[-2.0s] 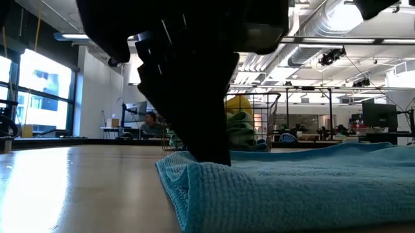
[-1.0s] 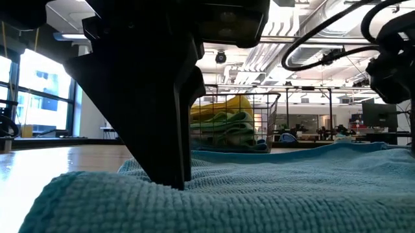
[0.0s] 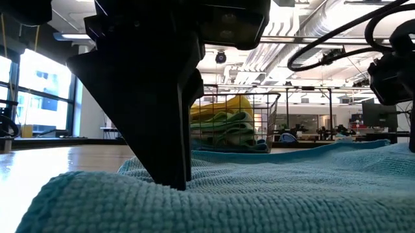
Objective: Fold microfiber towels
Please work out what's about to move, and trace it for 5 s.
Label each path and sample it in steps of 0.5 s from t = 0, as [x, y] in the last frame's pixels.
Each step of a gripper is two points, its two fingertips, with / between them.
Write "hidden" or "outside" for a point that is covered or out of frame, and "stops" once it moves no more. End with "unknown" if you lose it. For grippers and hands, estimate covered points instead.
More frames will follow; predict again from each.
blue microfiber towel: [253, 193] [253, 193] [254, 192] [292, 188] [331, 184] [344, 175] [352, 165] [343, 158] [328, 154] [306, 142] [272, 146]
robot's left gripper: [162, 210]/[152, 222] [166, 209]/[158, 219] [165, 210]/[158, 220] [165, 209]/[158, 219] [209, 132]/[210, 124] [236, 33]/[243, 8] outside outside outside outside outside
robot's right gripper: outside outside [409, 147]/outside outside outside outside outside [331, 129]/[332, 129] [282, 117]/[288, 122] [202, 32]/[227, 80] [208, 21]/[221, 63]

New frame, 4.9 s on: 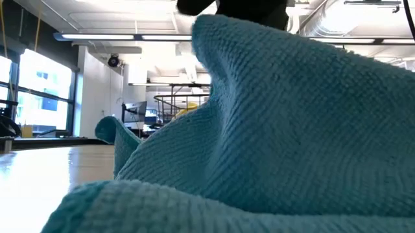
blue microfiber towel: [272, 146] [272, 146] [245, 133] [238, 129] [254, 137] [253, 158] [253, 166] [253, 166] [253, 166] [253, 169] [253, 170]
robot's left gripper: outside outside outside outside outside outside outside [258, 65]/[273, 59] [281, 138]/[295, 150] [262, 138]/[269, 152] [261, 158]/[261, 159]
robot's right gripper: [193, 14]/[210, 58] [346, 26]/[330, 58] outside/[267, 42] outside/[262, 17] [348, 94]/[315, 140] [344, 138]/[301, 176] outside outside outside outside outside

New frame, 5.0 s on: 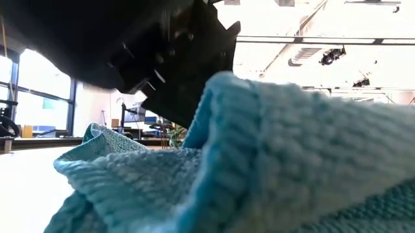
blue microfiber towel: [253, 170] [231, 175] [220, 182] [218, 182] [216, 181] [211, 181] [209, 179] [210, 181] [211, 180] [261, 181] [300, 179]
robot's left gripper: [261, 158]/[261, 159] [168, 124]/[168, 124] [148, 154]/[149, 154] [143, 147]/[149, 147] [118, 154]/[119, 154] [98, 163]/[106, 164] [113, 117]/[123, 121] [88, 91]/[92, 97] outside outside [154, 9]/outside
robot's right gripper: outside outside [398, 10]/[387, 40] [394, 22]/[385, 50] [381, 19]/[375, 48] [376, 16]/[371, 46] outside [328, 12]/[336, 38] [219, 101]/[239, 135] [253, 184]/[264, 196] [302, 122]/[306, 125]

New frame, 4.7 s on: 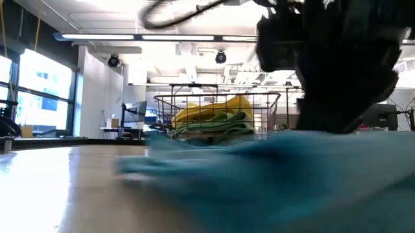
blue microfiber towel: [295, 181] [303, 177] [311, 173] [318, 170] [318, 170] [318, 170] [318, 170] [318, 170] [318, 170] [316, 170] [313, 168]
robot's left gripper: outside [159, 34]/[169, 21] [173, 115]/[170, 116] [234, 150]/[239, 148] [211, 156]/[211, 157] [163, 141]/[156, 145] [211, 60]/[214, 53] [232, 126]/[235, 122] [227, 157]/[230, 156] [214, 168]/[217, 167] [216, 164]/[219, 163]
robot's right gripper: [286, 174]/[290, 180] [295, 80]/[298, 90] [348, 58]/[347, 72] [353, 67]/[358, 73] [407, 130]/[413, 135] [335, 71]/[343, 90] [323, 80]/[333, 96] [317, 91]/[336, 112] [321, 136]/[334, 157] [321, 149]/[329, 172] [314, 147]/[321, 170]

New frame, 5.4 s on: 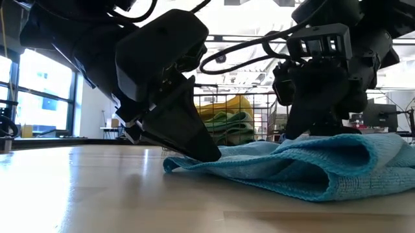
blue microfiber towel: [311, 167] [303, 173] [293, 176] [292, 175] [289, 171] [283, 176] [283, 176] [282, 176] [281, 176] [256, 154] [224, 127]
robot's left gripper: [216, 162]/[220, 161] [197, 179]/[201, 175] [242, 126]/[246, 121] [234, 152]/[235, 154] [205, 174]/[206, 175] [213, 145]/[215, 144] [213, 138]/[215, 137] [205, 159]/[207, 158] [198, 177]/[200, 177] [202, 174]/[204, 174] [231, 29]/[233, 19]
robot's right gripper: [292, 158]/[306, 181] [278, 152]/[289, 173] [275, 77]/[287, 111] [357, 94]/[391, 137] [314, 150]/[338, 176] [296, 123]/[314, 148] [337, 127]/[354, 153] [336, 146]/[358, 171] [319, 161]/[337, 182] [318, 180]/[319, 182] [301, 125]/[301, 125]

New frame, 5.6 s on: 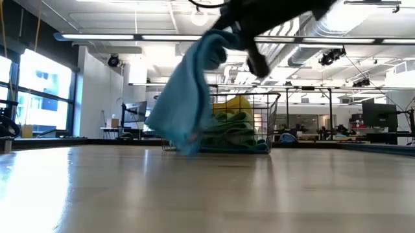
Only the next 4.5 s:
blue microfiber towel: [186, 95] [186, 63] [197, 59] [191, 67] [201, 83] [215, 100] [213, 104] stops
robot's right gripper: [197, 49]/[197, 49] [193, 34]/[193, 34] [197, 33]/[197, 33] [191, 30]/[191, 30] [228, 86]/[228, 86] [233, 89]/[235, 90] [242, 76]/[252, 79] [261, 32]/[267, 35] [290, 2]/[292, 10] [316, 34]/[316, 46]

